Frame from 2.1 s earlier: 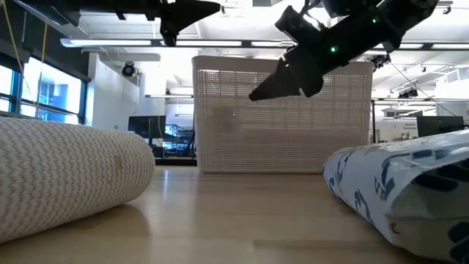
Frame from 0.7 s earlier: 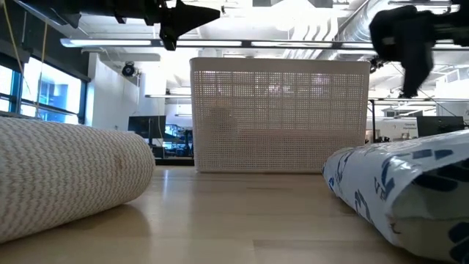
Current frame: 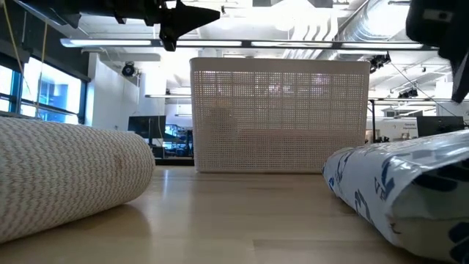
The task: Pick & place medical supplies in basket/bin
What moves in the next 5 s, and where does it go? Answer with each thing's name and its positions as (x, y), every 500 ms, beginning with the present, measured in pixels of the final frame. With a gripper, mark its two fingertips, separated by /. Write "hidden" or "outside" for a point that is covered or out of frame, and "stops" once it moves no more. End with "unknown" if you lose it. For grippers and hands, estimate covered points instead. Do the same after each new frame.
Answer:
white packet with blue print: (412, 189) (398, 192) (322, 144) (287, 59) (279, 22) (289, 63) (295, 89) (297, 101) hidden hidden hidden
robot's left gripper: (220, 14)/outside (220, 14)/outside (220, 14)/outside (220, 5)/outside outside stops
robot's right gripper: outside/(460, 108) outside/(445, 142) (395, 115)/(392, 114) outside outside (290, 42)/(290, 42) (297, 74)/(297, 74) (300, 85)/(299, 85) (291, 57)/(290, 56) (282, 97)/(285, 98) (282, 117)/(285, 118)

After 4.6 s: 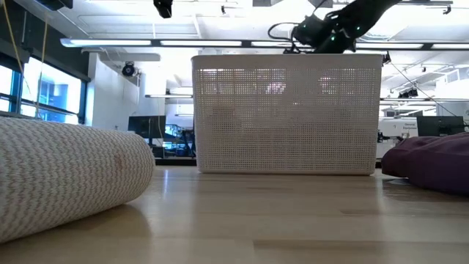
rolled elastic bandage: (70, 173) (70, 173) (70, 173) (70, 173) (70, 173) (70, 173) (70, 173) (70, 173) (72, 173) (79, 173) (128, 160)
robot's left gripper: outside outside outside outside outside outside (142, 21)/outside (89, 19)/outside outside/(27, 63) outside outside
robot's right gripper: (280, 101)/(283, 103) (284, 118)/(286, 120) (287, 88)/(288, 90) outside outside outside (399, 1)/(354, 19) (408, 9)/(363, 24) (413, 19)/(367, 31) (415, 19)/(369, 32) (446, 5)/(387, 25)

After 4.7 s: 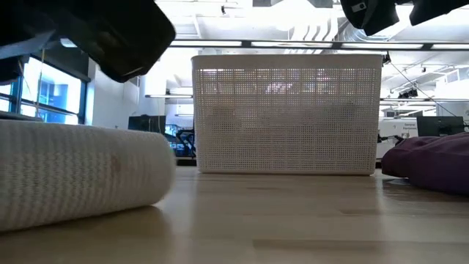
rolled elastic bandage: (82, 172) (159, 152) (235, 132) (287, 116) (299, 101) (303, 76) (304, 73) (304, 72) (302, 67) (294, 45) (278, 17)
robot's left gripper: outside (61, 180)/(47, 193) (223, 151)/(234, 160) (251, 142)/(266, 148) (270, 129)/(289, 133) (278, 107)/(298, 107) (280, 107)/(300, 106) (276, 109)/(296, 109) (279, 99)/(299, 98) (279, 97)/(300, 95) outside
robot's right gripper: (412, 20)/(367, 33) outside/(408, 4) outside/(359, 9) (365, 55)/(306, 64) (358, 74)/(305, 82) (355, 64)/(312, 73) (371, 49)/(320, 64) (382, 19)/(310, 47) (356, 31)/(301, 50) (332, 37)/(311, 44) (302, 5)/(291, 10)

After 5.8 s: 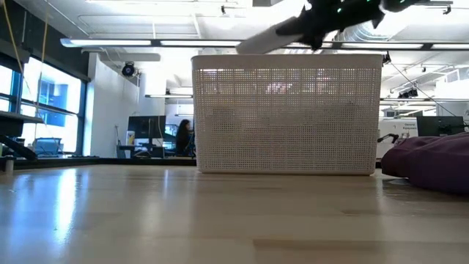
rolled elastic bandage: (274, 37) (282, 81) hidden hidden hidden hidden hidden hidden hidden hidden hidden
robot's left gripper: outside (279, 21)/outside outside outside outside outside outside outside outside outside outside
robot's right gripper: (277, 30)/(278, 34) (270, 77)/(272, 80) (285, 97)/(287, 99) (284, 94)/(286, 97) (286, 103)/(287, 106) (288, 96)/(292, 99) (285, 77)/(288, 82) (300, 55)/(294, 60) (302, 49)/(297, 50) (295, 85)/(293, 83) (287, 85)/(287, 84)

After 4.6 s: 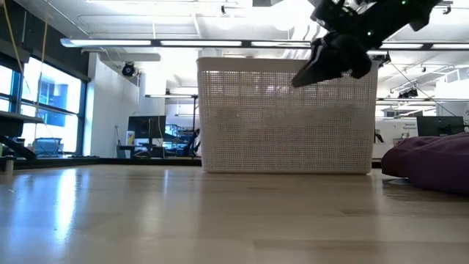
white mesh basket: (287, 115) (285, 116) (287, 116) (294, 115) (299, 115) stops
robot's left gripper: outside outside (202, 28)/(204, 17) (165, 30)/(165, 29) (174, 31)/(174, 28) (171, 43)/(170, 42) (158, 49)/(158, 49) (136, 61)/(136, 61) (127, 58)/(127, 58) (136, 70)/(136, 69) (140, 72)/(139, 70)
robot's right gripper: (293, 86)/(292, 84) (287, 85)/(286, 84) (299, 62)/(297, 63) (347, 39)/(342, 44) (374, 41)/(367, 47) (384, 31)/(375, 38) (398, 21)/(388, 28) (410, 34)/(400, 39) (402, 39)/(401, 39) (390, 47)/(390, 47) (377, 64)/(377, 64)

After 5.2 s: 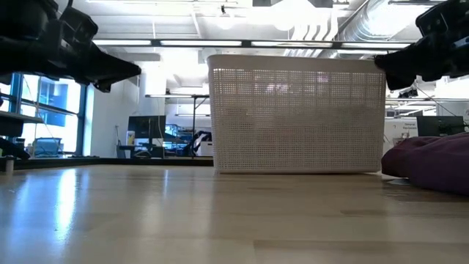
robot's left gripper: (141, 73)/(139, 71) (141, 72)/(138, 69) (140, 72)/(138, 69) (140, 72)/(138, 69) (139, 81)/(136, 78) (134, 97)/(132, 96) stops
robot's right gripper: (374, 64)/(374, 64) (378, 57)/(378, 57) (381, 56)/(381, 56) (376, 64)/(376, 64) stops

